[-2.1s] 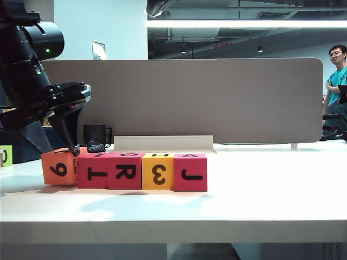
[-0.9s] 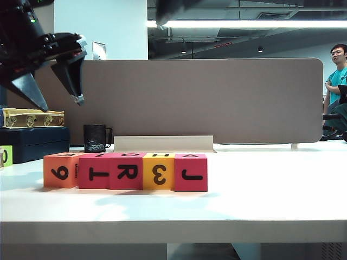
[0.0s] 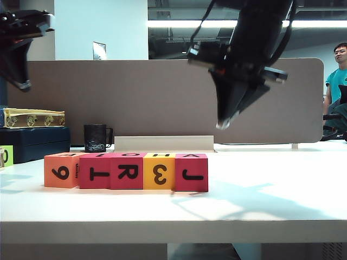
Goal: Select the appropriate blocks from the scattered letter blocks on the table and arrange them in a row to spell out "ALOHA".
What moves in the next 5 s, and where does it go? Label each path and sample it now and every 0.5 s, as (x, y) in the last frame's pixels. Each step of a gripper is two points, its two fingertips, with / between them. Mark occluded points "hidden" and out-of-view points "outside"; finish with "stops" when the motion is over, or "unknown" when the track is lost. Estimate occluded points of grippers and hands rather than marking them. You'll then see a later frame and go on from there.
orange block with 9: (64, 170) (63, 170) (58, 171) (58, 171) (58, 171) (58, 171) (58, 171) (58, 171) (56, 171) stops
red block with T: (96, 171) (94, 171) (88, 171) (88, 171) (88, 171) (88, 171) (88, 171) (88, 171) (86, 171) (83, 171) (82, 171)
red block with R: (127, 171) (125, 171) (118, 171) (118, 171) (118, 171) (119, 171) (119, 171) (119, 171) (117, 171) (114, 171) (113, 171)
yellow block with 3: (158, 171) (156, 171) (150, 171) (150, 171) (150, 171) (151, 170) (152, 170) (152, 170) (149, 170) (145, 170) (144, 171)
red block with J: (191, 172) (189, 172) (181, 172) (181, 172) (181, 171) (183, 170) (184, 170) (184, 170) (180, 169) (176, 169) (176, 170)
robot's left gripper: (27, 90)/(29, 90) (36, 66)/(37, 66) (35, 61)/(36, 60) (35, 61)/(36, 60) (35, 60)/(37, 59) (36, 60)/(37, 59) (36, 60)/(37, 59) (30, 29)/(32, 28) (24, 9)/(26, 8) (24, 10)/(26, 10) (20, 15)/(22, 14)
robot's right gripper: (221, 128)/(221, 128) (218, 175)/(218, 175) (200, 173)/(200, 173) (202, 156)/(202, 156) (182, 167)/(182, 167) (176, 166)/(176, 166) (170, 164)/(170, 164) (205, 136)/(205, 136) (206, 159)/(206, 159) (194, 159)/(194, 159) (204, 117)/(204, 117)

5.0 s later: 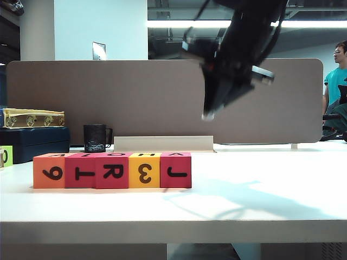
robot's left gripper: (20, 14)/(22, 14) (5, 34)/(7, 33) outside outside outside outside outside outside outside stops
robot's right gripper: (204, 122)/(204, 122) (171, 69)/(172, 70) (278, 40)/(278, 40) outside outside outside stops

